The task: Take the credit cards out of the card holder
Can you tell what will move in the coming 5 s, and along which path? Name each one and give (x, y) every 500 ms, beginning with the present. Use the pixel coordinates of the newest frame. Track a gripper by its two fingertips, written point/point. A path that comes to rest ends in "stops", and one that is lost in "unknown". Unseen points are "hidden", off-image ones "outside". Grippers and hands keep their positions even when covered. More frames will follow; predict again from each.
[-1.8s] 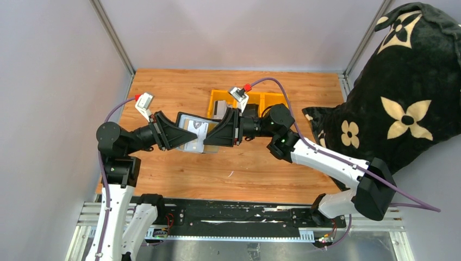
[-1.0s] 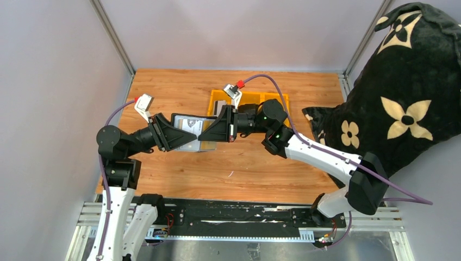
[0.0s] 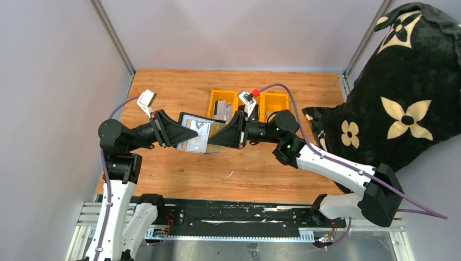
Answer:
black card holder: (200, 133) (198, 131) (195, 132) (192, 134) (190, 136) (189, 136) (190, 133) stops
silver-white credit card: (198, 136) (196, 134) (193, 134) (190, 137) (193, 136) (197, 135) (201, 130) (232, 105) (236, 101) (228, 104) (224, 112)
gold credit card: (215, 138) (213, 135) (210, 132) (206, 130) hidden hidden (208, 128) stops
robot's right gripper: (208, 140)/(208, 140) (207, 137)/(206, 135) (198, 133)/(198, 133) (196, 133)/(196, 133) (204, 131)/(204, 131) (204, 134)/(203, 131) (200, 127)/(200, 127) (230, 105)/(230, 105) (242, 96)/(242, 96) (229, 98)/(229, 98) (215, 102)/(217, 103)

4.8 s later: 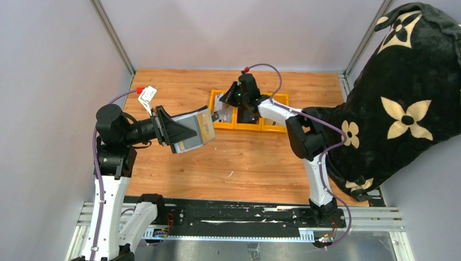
black card holder: (191, 130) (191, 133) (191, 135) (188, 127) (186, 119) (188, 118) (190, 119) (195, 135) (199, 148) (202, 146) (205, 145)
gold credit card: (205, 126) (205, 129) (205, 133) (202, 122) (199, 112) (197, 112) (196, 113) (199, 131) (201, 144) (200, 142) (200, 140)
robot's left gripper: (195, 130)/(196, 132) (195, 134)/(196, 136) (195, 136)/(195, 138) (192, 126)/(193, 129) (190, 117)/(191, 119) (188, 117)/(190, 119) (186, 122)/(195, 132) (190, 129)/(197, 141) (196, 142)/(196, 143) (195, 138)/(196, 138) (196, 142)/(197, 149)
robot's right gripper: (220, 99)/(220, 99) (215, 99)/(220, 101) (219, 89)/(231, 91) (224, 114)/(219, 116) (212, 131)/(205, 130) (202, 115)/(199, 115) (199, 115)/(199, 115) (207, 145)/(207, 145) (200, 145)/(200, 142) (204, 146)/(204, 144) (206, 145)/(206, 144)

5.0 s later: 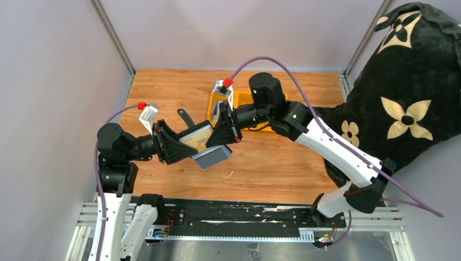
black card holder: (205, 145) (205, 149) (205, 152) (205, 151) (205, 149) (204, 151) (204, 154) (200, 148) (195, 140) (192, 136) (190, 133)
gold credit card: (200, 140) (198, 145) (196, 149) (195, 148) (195, 145) (194, 148) (193, 153) (192, 149) (190, 142) (188, 138) (186, 135)
robot's left gripper: (196, 142)/(197, 148) (197, 149)/(197, 156) (196, 149)/(197, 154) (197, 153)/(197, 153) (196, 145)/(196, 145) (195, 140)/(197, 146) (197, 145)/(197, 146) (194, 136)/(194, 136) (191, 131)/(192, 131) (190, 129)/(191, 129) (187, 125)/(188, 126)
robot's right gripper: (206, 145)/(206, 144) (201, 153)/(201, 153) (203, 154)/(203, 154) (200, 159)/(199, 153) (209, 151)/(207, 146) (210, 149)/(209, 147) (207, 153)/(207, 151) (220, 134)/(224, 125) (200, 146)/(202, 142) (196, 144)/(197, 141) (190, 140)/(190, 140)

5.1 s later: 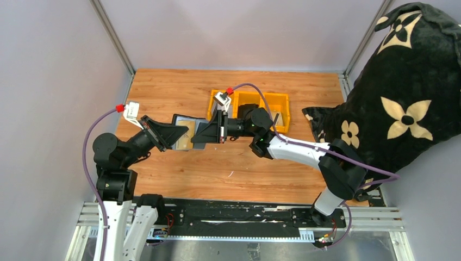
black card holder: (190, 133) (192, 136) (194, 136) (194, 135) (192, 133) (195, 137) (198, 138) (198, 135) (197, 133) (193, 130) (194, 129)
gold credit card: (186, 135) (190, 138) (192, 138) (191, 137) (189, 136) (192, 139) (199, 140) (197, 138) (195, 135) (193, 132) (193, 131)
robot's left gripper: (187, 125)/(188, 126) (189, 127)/(190, 128) (191, 128)/(191, 128) (190, 127)/(191, 128) (189, 126)/(190, 126) (192, 128)/(193, 130) (192, 128)/(193, 129) (192, 127)/(192, 127) (193, 134)/(195, 137) (194, 133)/(195, 134) (194, 132)/(194, 132)
robot's right gripper: (191, 140)/(191, 140) (196, 144)/(196, 144) (203, 146)/(203, 146) (202, 145)/(201, 143) (195, 140)/(195, 140) (199, 142)/(199, 142) (205, 143)/(205, 143) (206, 143)/(206, 143) (200, 138)/(200, 138) stops

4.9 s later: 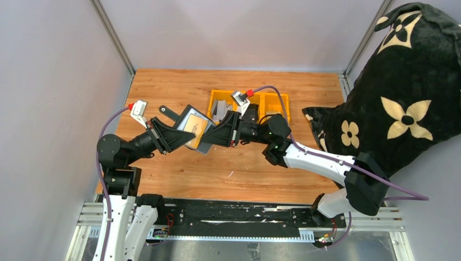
black card holder: (194, 130) (191, 126) (196, 130) (198, 132) (196, 131) (194, 129) (192, 127) (193, 128) (188, 125) (180, 121) (191, 129)
gold credit card: (194, 131) (190, 128) (195, 132) (198, 134) (199, 134) (197, 132) (194, 130) (197, 132) (202, 133) (231, 115) (272, 104)
robot's left gripper: (194, 132)/(194, 132) (192, 130)/(192, 130) (192, 129)/(193, 131) (192, 127)/(192, 127) (187, 124)/(188, 124) (187, 123)/(187, 123) (186, 122)/(187, 123) (186, 121)/(186, 121) (182, 117)/(183, 118) (171, 112)/(172, 113) (187, 121)/(188, 122)
robot's right gripper: (201, 138)/(200, 137) (195, 133)/(195, 133) (198, 136)/(198, 136) (202, 139)/(202, 139) (203, 140)/(203, 140) (200, 137)/(199, 137) (197, 135)/(196, 135) (198, 136)/(198, 136) (203, 138)/(203, 138) (231, 123)/(231, 123) (278, 105)/(278, 105)

